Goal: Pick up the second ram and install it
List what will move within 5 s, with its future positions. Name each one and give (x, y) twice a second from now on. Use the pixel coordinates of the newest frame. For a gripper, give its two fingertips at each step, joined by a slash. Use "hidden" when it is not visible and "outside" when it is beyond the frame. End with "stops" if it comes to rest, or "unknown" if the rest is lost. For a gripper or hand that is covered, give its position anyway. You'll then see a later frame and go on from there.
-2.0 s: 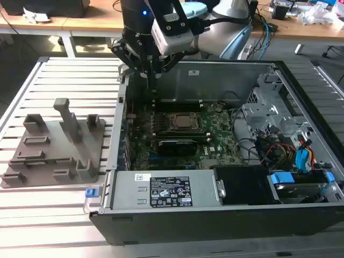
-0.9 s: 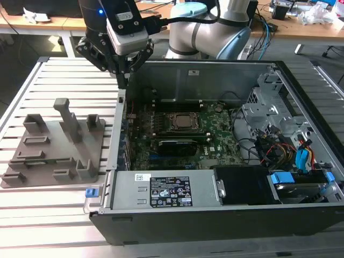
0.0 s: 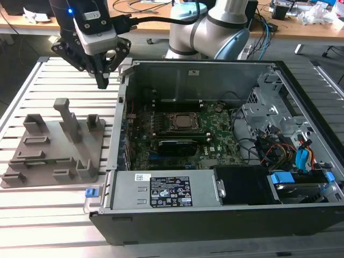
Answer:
gripper: (91, 92)/(91, 92) (84, 92)/(83, 92) (69, 92)/(69, 92) (58, 92)/(58, 92) (50, 92)/(49, 92) (40, 92)/(40, 92) (32, 92)/(31, 92) (21, 93)/(21, 93) (14, 93)/(14, 93) (8, 94)/(8, 94) (4, 98)/(3, 98)

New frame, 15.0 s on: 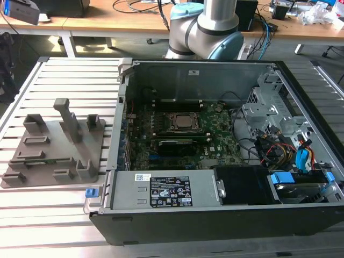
gripper: (1, 100)/outside (0, 101)/outside (1, 106)/outside (4, 109)/outside (6, 112)/(1, 120) (8, 114)/(3, 122) (9, 116)/(5, 124) (11, 118)/(6, 126) (12, 120)/(7, 127) (13, 121)/(8, 129) (14, 123)/(10, 131)

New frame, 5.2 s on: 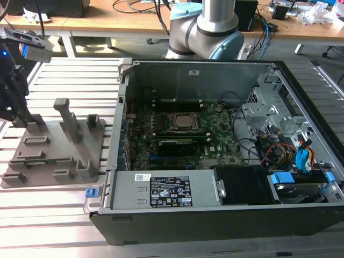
gripper: (15, 124)/(11, 132) (17, 126)/(12, 134) (19, 129)/(15, 136) (20, 131)/(16, 139) (22, 137)/(18, 145) (24, 140)/(21, 148) (28, 145)/(24, 153) (29, 147)/(26, 155) (31, 152)/(28, 160) (32, 158)/(29, 165) (34, 161)/(31, 169)

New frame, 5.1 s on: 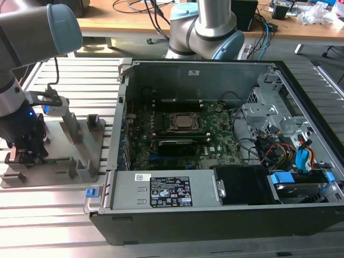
green RAM stick: (42, 162) (42, 162) (42, 162) (41, 162) (41, 162) (41, 162) (39, 159) (36, 156) (34, 154) (31, 149) (28, 145)
gripper: (35, 162)/(32, 169) (37, 164)/(34, 171) (36, 167)/(35, 168) (36, 167)/(35, 168) (36, 167)/(35, 168) (35, 166)/(35, 168) (33, 163)/(32, 165) (31, 161)/(30, 162) (28, 158)/(28, 160) (26, 155)/(25, 156) (21, 150)/(21, 151)

